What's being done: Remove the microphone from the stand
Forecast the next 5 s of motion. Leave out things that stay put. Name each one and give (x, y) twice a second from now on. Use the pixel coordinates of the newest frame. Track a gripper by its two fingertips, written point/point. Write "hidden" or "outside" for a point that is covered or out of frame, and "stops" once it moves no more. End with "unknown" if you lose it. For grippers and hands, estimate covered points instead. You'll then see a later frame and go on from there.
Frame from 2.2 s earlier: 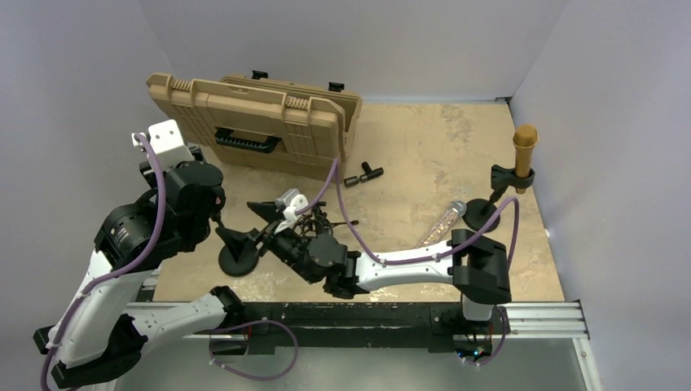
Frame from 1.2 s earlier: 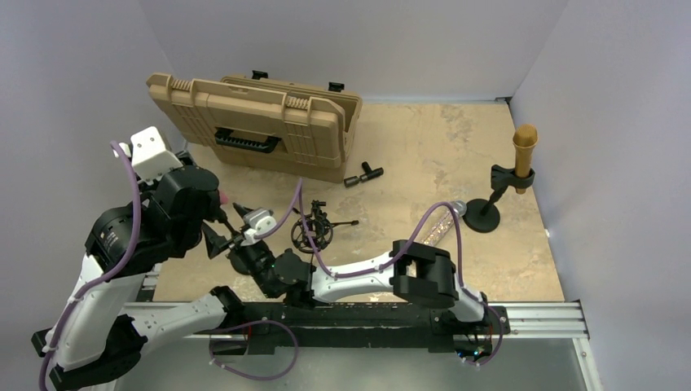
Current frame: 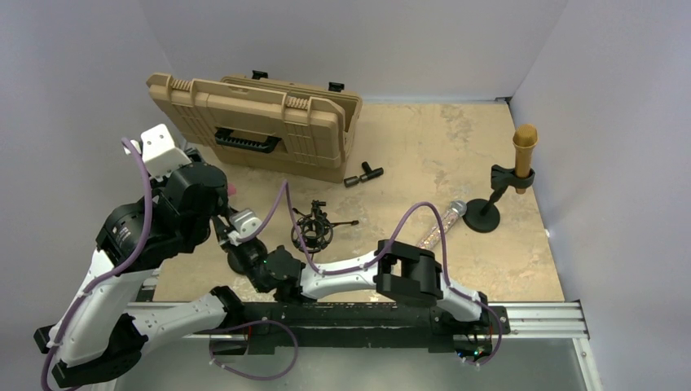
pink microphone: (203, 178) hidden hidden (141, 141) (132, 151) (135, 158) (138, 159) (142, 160) (156, 161) (237, 183) (298, 204)
robot's left gripper: (188, 178)/(208, 169) (184, 160)/(206, 155) (152, 118)/(178, 112) (102, 141)/(128, 131) (103, 150)/(129, 140) (108, 155)/(133, 145) (113, 155)/(138, 146) (116, 156)/(141, 147) (134, 153)/(158, 147) (218, 156)/(238, 161) (294, 185)/(304, 199)
robot's right gripper: (213, 207)/(220, 203) (211, 213)/(221, 207) (207, 218)/(217, 210) (203, 237)/(231, 210) (189, 209)/(208, 181) (181, 208)/(194, 190) (191, 196)/(197, 189) (201, 213)/(206, 209) (210, 223)/(217, 216) (252, 195)/(277, 164) (302, 223)/(317, 185)

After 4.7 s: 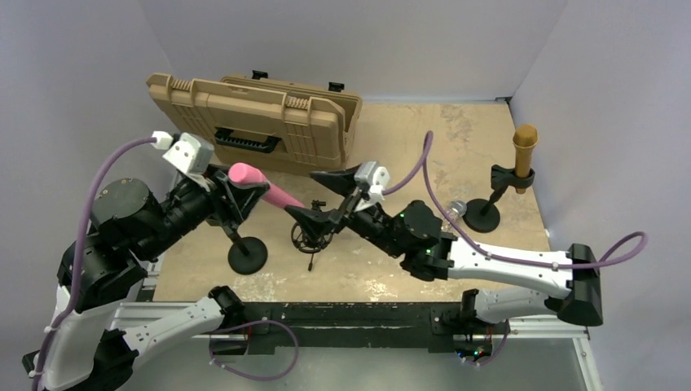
pink microphone: (269, 191) (311, 210) (329, 217) (351, 214) (358, 225) (360, 234) stops
robot's left gripper: (254, 171)/(269, 182) (306, 188)/(315, 203) (321, 191)/(329, 205) (308, 169)/(330, 199) (257, 156)/(292, 175) (255, 166)/(289, 184) (252, 167)/(286, 184) (248, 166)/(284, 183) (245, 169)/(281, 185) (252, 170)/(287, 188) (255, 174)/(290, 194)
robot's right gripper: (286, 205)/(308, 174) (301, 231)/(313, 196) (306, 221)/(314, 203) (337, 198)/(345, 192) (349, 206)/(357, 209) (361, 215)/(369, 219) (358, 224)/(367, 228) (350, 219)/(366, 225) (353, 201)/(373, 210) (391, 145)/(420, 165) (430, 136)/(458, 162)

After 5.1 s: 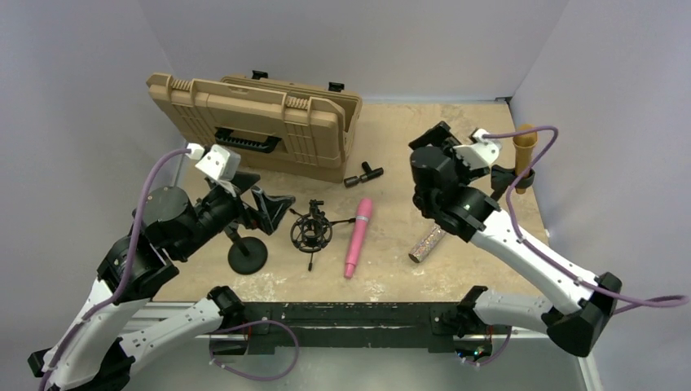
gold microphone: (524, 158) hidden hidden (524, 158) (526, 156) (527, 155) (528, 155) (532, 153) (533, 134) (492, 122) (447, 113)
black round-base stand with ring clip: (496, 199) (496, 199) (496, 199) (496, 199) (497, 198) (498, 196) (498, 195) (495, 198) (487, 186) (451, 173) (422, 163)
glittery silver microphone: (437, 231) (437, 231) (437, 231) (437, 231) (437, 231) (437, 231) (437, 231) (433, 229) (424, 223) (425, 224) (434, 229)
robot's left gripper: (262, 176)/(295, 196) (364, 192)/(384, 219) (450, 185)/(468, 211) (481, 180)/(496, 202) (494, 179)/(506, 195) (494, 176)/(504, 186) (495, 176)/(503, 183) (495, 177)/(503, 184) (499, 158)/(508, 166) (441, 144)/(450, 152) (412, 136)/(422, 140)
robot's right gripper: (432, 130)/(460, 156) (489, 82)/(509, 108) (569, 77)/(578, 94) (617, 97)/(616, 109) (655, 114)/(646, 123) (653, 116)/(645, 124) (651, 115)/(642, 123) (620, 108)/(618, 116) (621, 107)/(618, 116) (591, 109)/(592, 116) (534, 109)/(544, 117)

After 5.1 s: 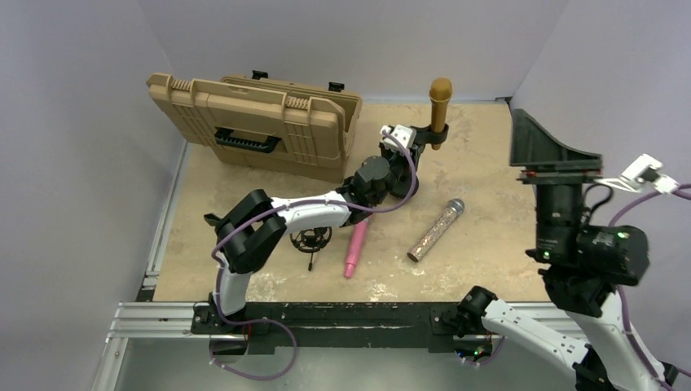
gold microphone: (438, 111) (412, 133) (415, 132) (415, 133) (415, 133) hidden hidden hidden hidden hidden (411, 155)
black round-base stand with ring clip: (416, 161) (405, 177) (403, 178) (403, 178) (403, 178) (399, 176) (394, 174) (391, 175) (401, 195) stops
glittery silver microphone: (436, 230) (447, 239) (458, 251) (469, 266) (481, 278) stops
robot's left gripper: (410, 141)/(421, 145) (392, 160)/(410, 167) (385, 159)/(414, 172) (380, 138)/(404, 152) (391, 132)/(414, 145) (403, 115)/(418, 122) (393, 112)/(412, 117) (394, 122)/(414, 124) (401, 130)/(421, 131) (394, 139)/(433, 152) (396, 126)/(414, 160)
robot's right gripper: (513, 106)/(526, 116) (453, 117)/(474, 126) (427, 126)/(447, 135) (406, 138)/(424, 153) (442, 145)/(450, 164) (436, 148)/(445, 166) (404, 150)/(420, 167) (401, 156)/(418, 173) (389, 160)/(409, 177) stops

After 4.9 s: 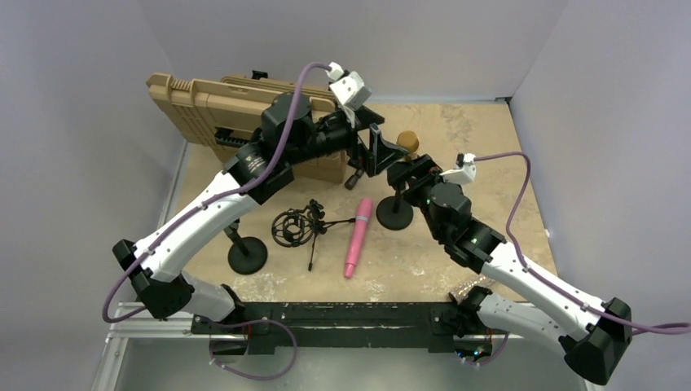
black round-base stand with ring clip: (401, 195) (402, 195) (401, 197) (401, 197) (399, 195) (394, 189) (390, 184) (387, 181) (385, 178) stops
robot's left gripper: (385, 122)/(408, 152) (420, 132)/(426, 158) (408, 118)/(418, 146) (410, 128)/(417, 161) (413, 138)/(418, 154) (406, 136)/(419, 150) (389, 125)/(406, 135) (390, 122)/(407, 132) (387, 118)/(403, 128) stops
robot's right gripper: (388, 163)/(408, 178) (393, 163)/(412, 178) (393, 167)/(412, 181) (391, 169)/(411, 183) (393, 169)/(411, 183) (388, 172)/(409, 187) (381, 166)/(404, 180) (383, 159)/(407, 167) (373, 159)/(398, 165) (370, 160)/(395, 166) (376, 164)/(390, 167)

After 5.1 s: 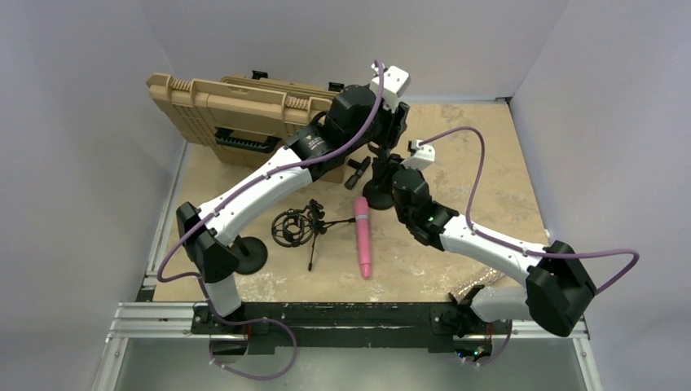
robot's right gripper: (378, 165)/(387, 166) (377, 162)/(383, 163) (376, 152)/(403, 160) (377, 159)/(403, 167) (377, 165)/(405, 176) (385, 161)/(413, 176) (382, 149)/(410, 159) (376, 160)/(404, 168) (383, 161)/(402, 167) (383, 161)/(401, 167) (378, 166)/(396, 170)

